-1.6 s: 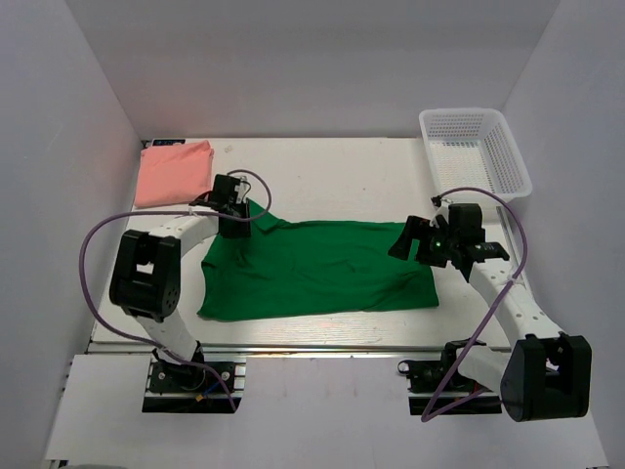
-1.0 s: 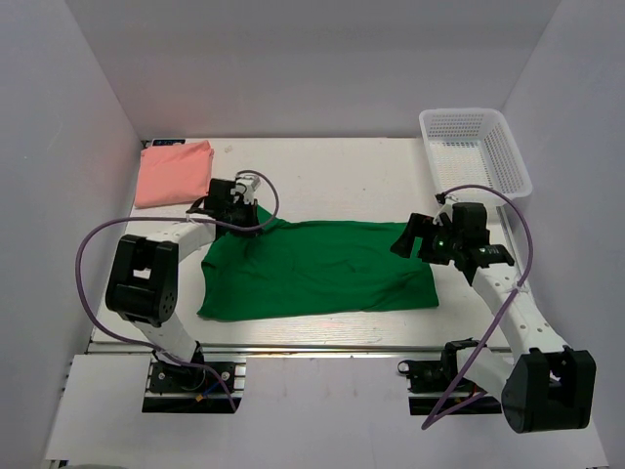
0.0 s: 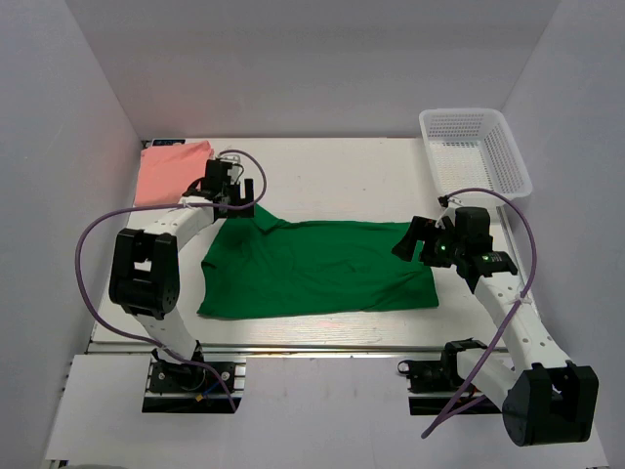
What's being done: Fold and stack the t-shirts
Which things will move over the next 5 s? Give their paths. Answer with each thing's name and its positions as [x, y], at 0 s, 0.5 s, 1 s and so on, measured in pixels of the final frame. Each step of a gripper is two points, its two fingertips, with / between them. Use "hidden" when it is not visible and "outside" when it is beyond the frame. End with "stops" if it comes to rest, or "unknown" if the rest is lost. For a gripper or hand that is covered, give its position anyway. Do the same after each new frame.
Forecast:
robot's left gripper: [221, 212]/[250, 212] [236, 222]/[264, 221] [267, 245]/[287, 245] [275, 235]/[291, 239] [249, 183]/[273, 183] [246, 194]/[260, 192] [258, 195]/[258, 195] [259, 186]/[259, 186] [257, 184]/[257, 184] [253, 191]/[253, 191] [242, 212]/[242, 212]
robot's right gripper: [394, 249]/[419, 254] [392, 250]/[417, 255] [390, 255]/[414, 260] [390, 253]/[415, 257] [395, 251]/[420, 257] [399, 241]/[426, 249] [400, 243]/[428, 252] [404, 226]/[428, 241] [404, 212]/[429, 223] [412, 221]/[421, 224] [420, 219]/[420, 219]

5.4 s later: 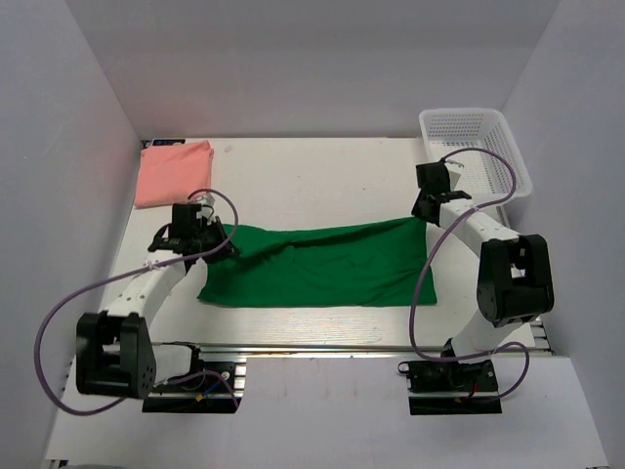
green t-shirt: [320, 267] [321, 271] [319, 274] [317, 275] [317, 275] [318, 252] [316, 234] [308, 242] stops
robot's left gripper: [238, 252]/[238, 252] [230, 274]/[230, 274] [221, 295]/[236, 286] [213, 282]/[238, 266] [234, 256]/[257, 243] [246, 228]/[267, 216] [284, 163]/[301, 156] [317, 158]/[333, 155] [313, 149]/[332, 146] [305, 128]/[327, 126] [256, 238]/[282, 236]
robot's right gripper: [426, 214]/[426, 214] [432, 217]/[432, 217] [433, 250]/[433, 250] [426, 240]/[454, 254] [372, 243]/[398, 245] [387, 249]/[413, 257] [344, 292]/[364, 288] [300, 338]/[309, 323] [306, 336]/[316, 317] [317, 319]/[334, 301] [320, 326]/[335, 310]

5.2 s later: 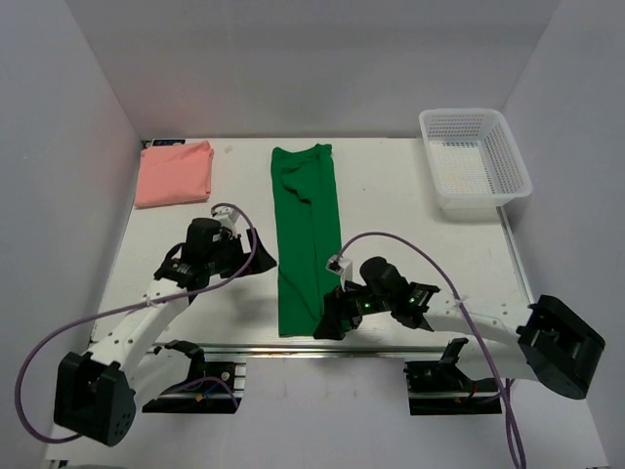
green t-shirt: [310, 243] [310, 243] [310, 243] [310, 243] [310, 243] [310, 234] [307, 218] [307, 207] stops
robot's left gripper: [250, 266]/[275, 262] [249, 289]/[274, 284] [264, 310]/[288, 307] [276, 326]/[289, 326] [287, 332]/[287, 332] [294, 314]/[294, 314] [289, 259]/[289, 259] [284, 218]/[284, 218] [284, 208]/[284, 208] [285, 207]/[285, 207] [269, 198]/[293, 191]
robot's right gripper: [313, 334]/[326, 319] [309, 337]/[323, 324] [316, 303]/[340, 296] [337, 325]/[359, 323] [342, 329]/[343, 329] [340, 316]/[340, 316] [335, 259]/[335, 259] [333, 218]/[333, 218] [331, 203]/[331, 203] [330, 200]/[331, 200] [320, 193]/[342, 192]

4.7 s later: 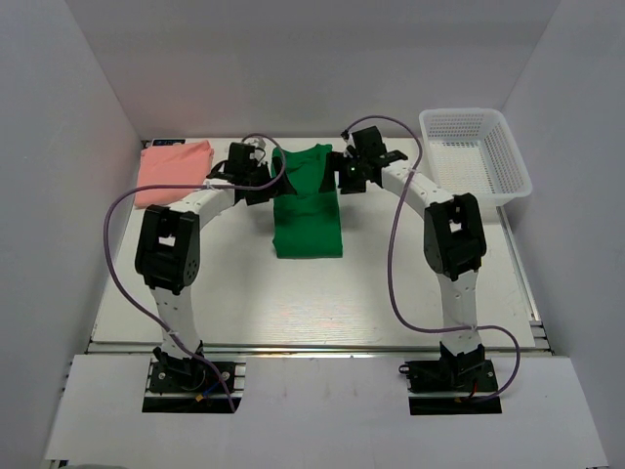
green t-shirt: [307, 203] [307, 203] [307, 204] [306, 204] [306, 204] [306, 205] [305, 211] [304, 223] [304, 245] [301, 254] [296, 258]
robot's left gripper: [269, 199]/[293, 191] [284, 219]/[305, 215] [292, 247]/[310, 247] [288, 246]/[307, 247] [273, 227]/[297, 231] [274, 255]/[287, 256] [282, 260]/[282, 260] [285, 260]/[285, 260] [283, 281]/[283, 281] [277, 269]/[277, 269] [271, 248]/[271, 247]
robot's right gripper: [320, 191]/[341, 192] [320, 212]/[340, 210] [317, 239]/[332, 243] [319, 240]/[336, 246] [331, 239]/[351, 243] [331, 252]/[349, 258] [336, 260]/[336, 260] [340, 262]/[340, 262] [353, 280]/[353, 280] [354, 263]/[354, 263] [344, 230]/[344, 230]

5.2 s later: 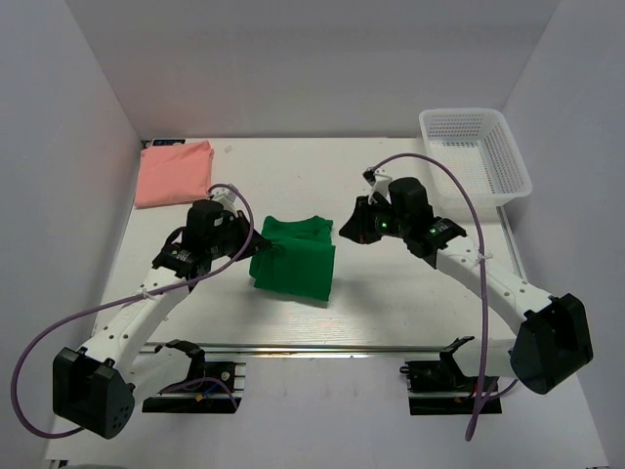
green t-shirt: [294, 258] [292, 254] [291, 252] [293, 241] [296, 231] [296, 222] stops
robot's left gripper: [270, 243]/[270, 243] [273, 237]/[273, 237] [273, 236]/[274, 236] [272, 215]/[272, 215] [268, 206]/[268, 206] [264, 195]/[264, 195] [248, 198]/[270, 185] [257, 222]/[277, 216] [263, 228]/[279, 224] [272, 216]/[272, 216] [263, 209]/[263, 209]
robot's right gripper: [339, 232]/[341, 231] [323, 250]/[337, 238] [323, 257]/[323, 257] [325, 230]/[325, 230] [327, 204]/[327, 204] [320, 189]/[320, 189] [306, 188]/[323, 182] [318, 204]/[337, 199] [317, 218]/[335, 217] [316, 209]/[325, 209] [318, 207]/[318, 207]

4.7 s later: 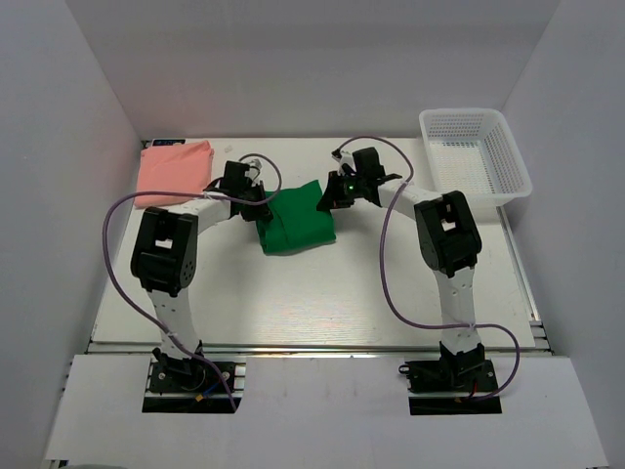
robot's left gripper: [271, 216]/[271, 216] [261, 209]/[262, 209] [263, 210]/[271, 209] [262, 208]/[269, 207] [271, 203]/[271, 203] [259, 202]/[259, 202] [253, 213]/[253, 213] [240, 200]/[266, 194] [260, 193]/[284, 190] [260, 196]/[281, 192] [254, 187]/[276, 180]
robot's right gripper: [318, 207]/[318, 207] [318, 207]/[318, 207] [317, 208]/[317, 208] [317, 208]/[317, 208] [318, 210]/[318, 210] [318, 208]/[318, 208] [316, 207]/[316, 207] [308, 194]/[326, 192] [294, 182]/[308, 180] [293, 193]/[306, 196] [300, 185]/[316, 183]

